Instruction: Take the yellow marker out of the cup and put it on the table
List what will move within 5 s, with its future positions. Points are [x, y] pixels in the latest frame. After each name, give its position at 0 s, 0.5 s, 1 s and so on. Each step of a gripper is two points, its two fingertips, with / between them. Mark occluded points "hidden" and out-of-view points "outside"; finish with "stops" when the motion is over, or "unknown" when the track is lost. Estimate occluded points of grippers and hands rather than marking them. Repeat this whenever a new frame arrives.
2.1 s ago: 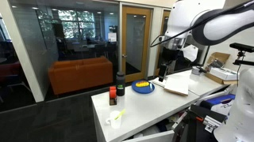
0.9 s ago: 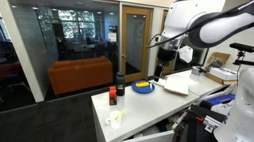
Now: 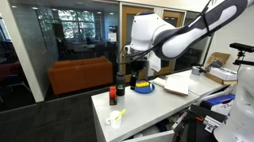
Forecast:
gripper: [135, 78]/[132, 88] [128, 83]/[127, 94] [125, 87]/[126, 98] [124, 91]/[126, 102] [123, 95]/[126, 105] [123, 100]/[127, 110] [123, 103]/[127, 112] [123, 106]/[127, 116] [123, 107]/[128, 117] [123, 107]/[128, 117] [124, 110]/[128, 119]

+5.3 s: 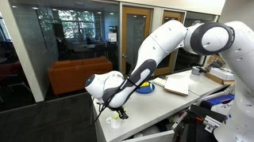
yellow marker: [119, 116] [119, 116] [114, 111] [112, 103] [115, 93] [121, 85] [131, 84] [141, 82] [144, 88] [144, 95] [142, 99]
gripper: [124, 112]/[127, 117] [125, 113]/[125, 114] [122, 107]/[122, 109] [119, 100]/[120, 101] [121, 92]/[122, 94] [127, 85]/[127, 87] [140, 78]/[139, 79] [148, 80]/[147, 81] [148, 93]/[146, 94] [147, 100]/[146, 102] [145, 105]/[144, 106]

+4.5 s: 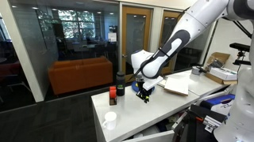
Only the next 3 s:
yellow marker: [144, 95] [142, 99] [138, 100] [136, 104] [135, 106] stops
gripper: [147, 101]/[146, 102] [145, 105]/[144, 106] [142, 106]/[140, 107] [140, 107]/[138, 108] [140, 106]/[136, 109] [138, 97]/[130, 103] [140, 85]/[134, 91]

